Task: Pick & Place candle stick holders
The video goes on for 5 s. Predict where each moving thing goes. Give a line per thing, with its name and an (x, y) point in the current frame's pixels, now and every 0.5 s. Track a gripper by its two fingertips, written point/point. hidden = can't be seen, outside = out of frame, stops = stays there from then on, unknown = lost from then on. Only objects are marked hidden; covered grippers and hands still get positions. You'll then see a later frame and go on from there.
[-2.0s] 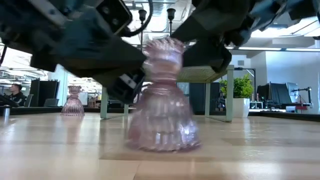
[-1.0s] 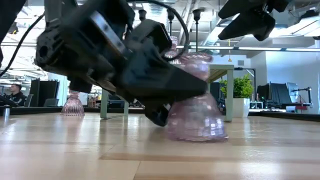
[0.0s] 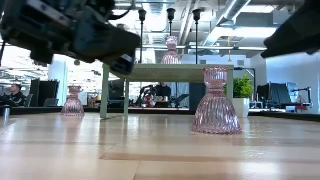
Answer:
pink ribbed glass candlestick holder: (217, 100) (217, 100) (217, 100) (216, 100) (215, 100) (215, 100) (213, 100) (211, 98) (213, 88) (207, 60) (202, 32)
robot's left gripper: (143, 43)/(143, 43) (92, 33)/(92, 33) (83, 43)/(83, 42) stops
robot's right gripper: (264, 46)/(262, 56) (262, 77)/(259, 87) (244, 92)/(236, 96) (218, 90)/(216, 96) (208, 82)/(208, 92) (207, 78)/(206, 90) (199, 101)/(200, 108) (192, 96)/(193, 103) (194, 76)/(194, 83) (192, 34)/(194, 43) (194, 24)/(196, 31)

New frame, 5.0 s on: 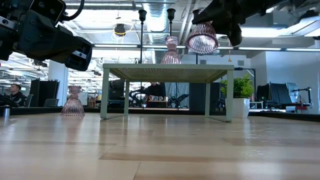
pink ribbed glass candlestick holder: (202, 32) (203, 47) (204, 51) stops
robot's left gripper: (83, 44)/(83, 44) (83, 45)/(83, 45) (83, 45)/(83, 45) (83, 45)/(83, 45) (82, 46)/(82, 46) (82, 47)/(82, 46) (97, 48)/(97, 48) (92, 29)/(92, 29) (68, 24)/(68, 24) (70, 32)/(70, 32) (100, 44)/(100, 44)
robot's right gripper: (194, 24)/(196, 31) (193, 44)/(197, 48) (194, 49)/(198, 52) (195, 49)/(199, 53) (191, 44)/(198, 50) (188, 11)/(195, 19) outside/(219, 7) (235, 21)/(235, 22) (240, 44)/(240, 44) (237, 45)/(237, 45) (226, 52)/(226, 52)

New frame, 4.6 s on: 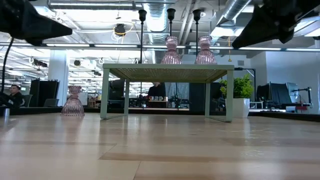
pink ribbed glass candlestick holder: (74, 101) (74, 101) (74, 101) (74, 101) (74, 101) (74, 101) (74, 101) (70, 100) (66, 100) (66, 100) (46, 98)
robot's left gripper: (74, 31)/(74, 31) (105, 48)/(105, 48) (97, 43)/(97, 43) (90, 44)/(90, 44) (109, 45)/(109, 45) (106, 60)/(107, 60) (97, 87)/(97, 87) (97, 97)/(97, 97) (94, 104)/(94, 104) (98, 107)/(98, 107) (93, 110)/(93, 110)
robot's right gripper: (234, 46)/(234, 46) (226, 52)/(226, 52) (229, 52)/(229, 52) (231, 50)/(231, 50) (229, 52)/(229, 52) (229, 53)/(229, 53) (230, 54)/(230, 54) (230, 54)/(230, 54) (231, 55)/(231, 55) (231, 55)/(231, 55) (235, 53)/(235, 53)

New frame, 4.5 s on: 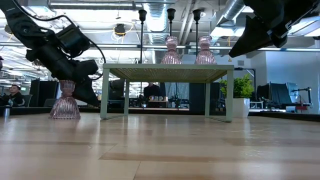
pink ribbed glass candlestick holder: (66, 100) (46, 98) (26, 96) (12, 96) (12, 96) (12, 96) (12, 96) (13, 96) (26, 96) stops
robot's left gripper: (98, 107)/(98, 107) (93, 110)/(93, 110) (79, 112)/(79, 112) (85, 91)/(85, 91) (97, 45)/(97, 45) (54, 36)/(54, 35) (19, 63)/(19, 63) (17, 66)/(17, 66) (54, 58)/(54, 58) (39, 59)/(39, 59) (31, 75)/(31, 75)

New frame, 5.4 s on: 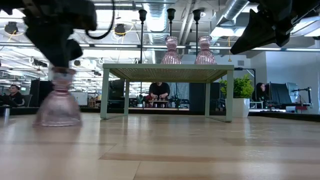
pink ribbed glass candlestick holder: (59, 97) (118, 98) (127, 99) (134, 99) (134, 99) (134, 99) (134, 99) (135, 99) stops
robot's left gripper: (68, 76)/(68, 76) (125, 76)/(125, 76) (143, 71)/(143, 71) outside (62, 34)/(61, 33) (73, 56)/(73, 56) (76, 83)/(74, 83) (115, 87)/(106, 86) (137, 90)/(130, 87) (157, 93)/(155, 91) (156, 93)/(155, 91)

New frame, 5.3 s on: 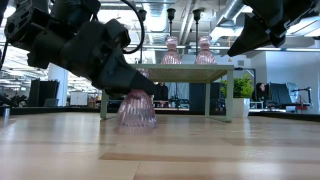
pink ribbed glass candlestick holder: (137, 98) (117, 40) (128, 36) (139, 37) (134, 51) stops
robot's left gripper: (156, 93)/(155, 90) (144, 36)/(140, 24) (148, 2)/outside (149, 34)/(152, 30) (143, 49)/(146, 46) (142, 51)/(145, 48) (143, 50)/(146, 47) (143, 50)/(146, 47) (142, 50)/(147, 46) (142, 36)/(147, 29) (136, 1)/outside

